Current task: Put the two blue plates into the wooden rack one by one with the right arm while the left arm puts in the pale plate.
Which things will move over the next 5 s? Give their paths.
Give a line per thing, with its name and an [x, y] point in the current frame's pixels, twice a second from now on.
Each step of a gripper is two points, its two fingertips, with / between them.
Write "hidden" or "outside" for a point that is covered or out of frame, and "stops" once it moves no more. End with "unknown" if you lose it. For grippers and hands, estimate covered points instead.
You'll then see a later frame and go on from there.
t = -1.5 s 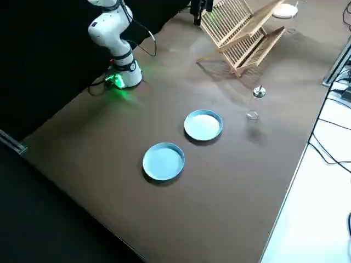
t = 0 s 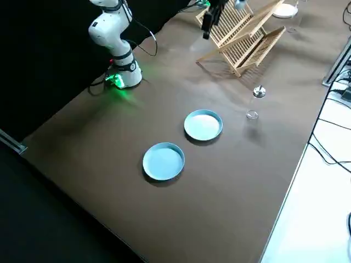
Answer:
blue plate: [203, 125] [203, 125] [203, 125] [203, 125] [203, 125] [203, 125] [203, 125] [203, 124] [203, 123] [201, 99] [198, 67]
pale plate: [285, 11] [285, 11] [285, 10] hidden hidden hidden hidden hidden [247, 1] hidden hidden
left gripper: [205, 39]/[207, 37] [207, 61]/[209, 59] [209, 84]/[211, 81] [209, 104]/[210, 101] [207, 124]/[206, 120] [201, 134]/[200, 129] [194, 141]/[193, 136] [191, 141]/[190, 135] [191, 136]/[191, 131] [190, 112]/[189, 107] [189, 81]/[188, 76]

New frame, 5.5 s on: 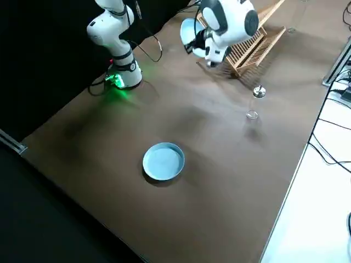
blue plate: [196, 38] [210, 29] [225, 20] [224, 23] [222, 27] stops
left gripper: [188, 53]/[186, 48] [200, 37]/[198, 32] [212, 21]/[211, 17] [213, 23]/[211, 18] [211, 31]/[210, 26] [208, 49]/[207, 44] [205, 67]/[203, 62] [189, 103]/[188, 97] [171, 141]/[170, 135] [153, 179]/[153, 172] [151, 182]/[151, 176]

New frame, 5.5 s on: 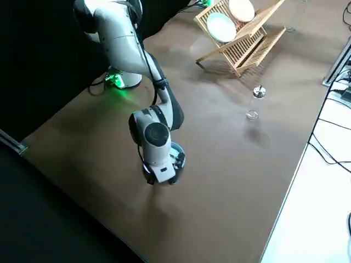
blue plate: [164, 159] [168, 140] [173, 120] [179, 96] [188, 63] [200, 32] [213, 14] [218, 12] [219, 13] stops
left gripper: [151, 183]/[150, 177] [159, 164]/[158, 158] [168, 145]/[167, 139] [176, 120]/[174, 114] [182, 84]/[180, 78] [191, 49]/[189, 44] [202, 29]/[200, 24] [207, 27]/[205, 22] [207, 26]/[206, 21] stops

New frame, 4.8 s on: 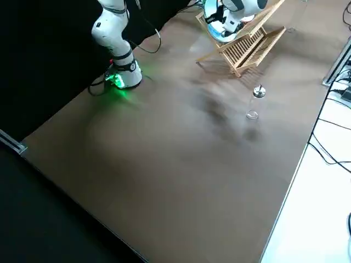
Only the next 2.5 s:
blue plate: [220, 14] [221, 15] [222, 20] [223, 25] stops
left gripper: [208, 24]/[206, 19] [209, 25]/[207, 21] [209, 25]/[207, 20] [209, 26]/[206, 21] [210, 40]/[208, 35] [213, 45]/[210, 39]

